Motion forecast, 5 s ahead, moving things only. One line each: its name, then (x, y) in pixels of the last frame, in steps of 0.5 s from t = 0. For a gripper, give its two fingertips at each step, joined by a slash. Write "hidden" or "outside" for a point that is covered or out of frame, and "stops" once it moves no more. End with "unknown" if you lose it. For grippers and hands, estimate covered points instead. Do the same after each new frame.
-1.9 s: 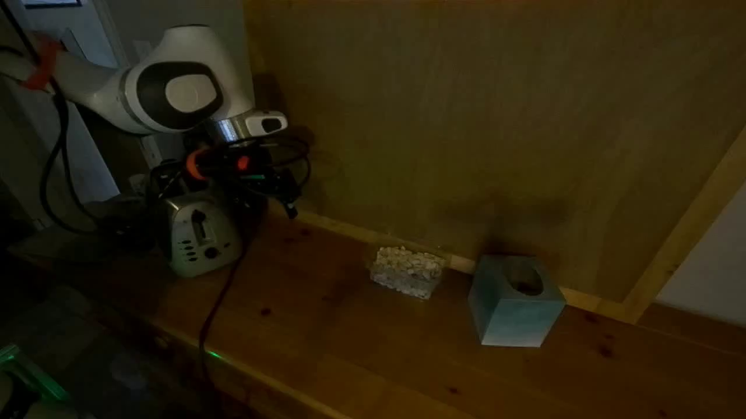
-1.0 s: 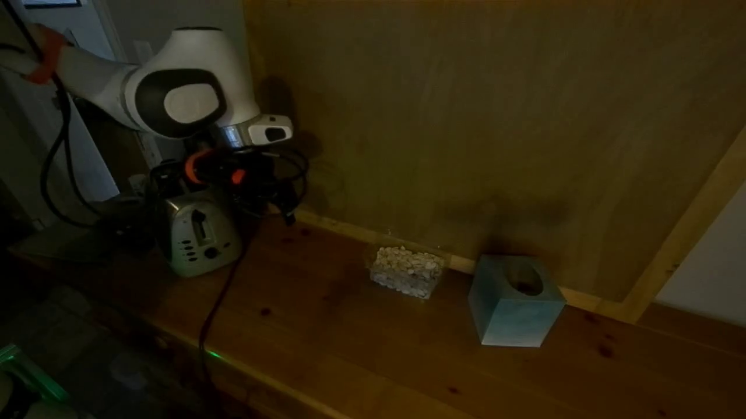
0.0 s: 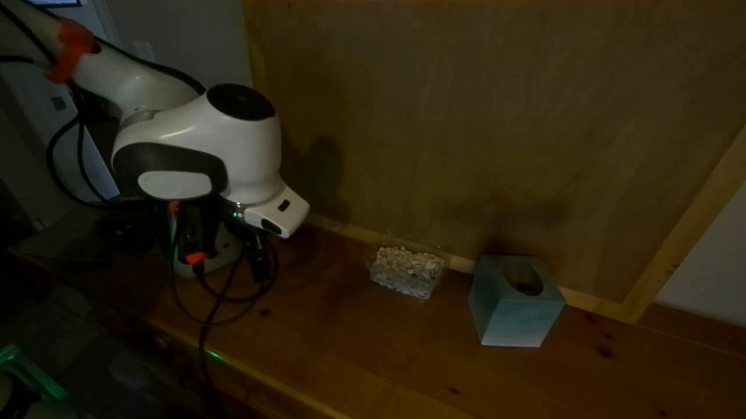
gripper: (260, 278)/(252, 242) (221, 284)/(220, 244) (193, 279)/(195, 256) (185, 259)/(186, 258) (189, 262)/(189, 262) (180, 271)/(180, 271) (168, 268)/(168, 268) (166, 263)/(166, 262) (177, 261)/(177, 260) (186, 265)/(186, 265) (188, 264)/(188, 263)

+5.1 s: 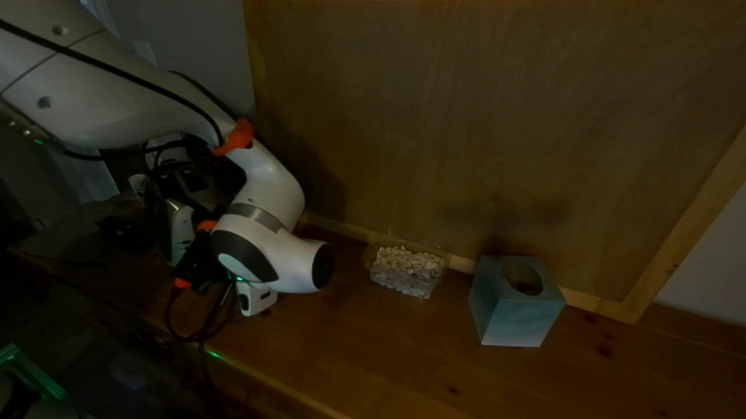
gripper: (188, 264)/(188, 264) (190, 265)/(190, 265) (190, 265)/(190, 265) (190, 264)/(190, 264) (190, 264)/(190, 264) (190, 264)/(190, 264) (192, 265)/(192, 265) (205, 276)/(205, 275) (198, 261)/(201, 245) (202, 235)/(196, 212) (223, 211)/(209, 198)

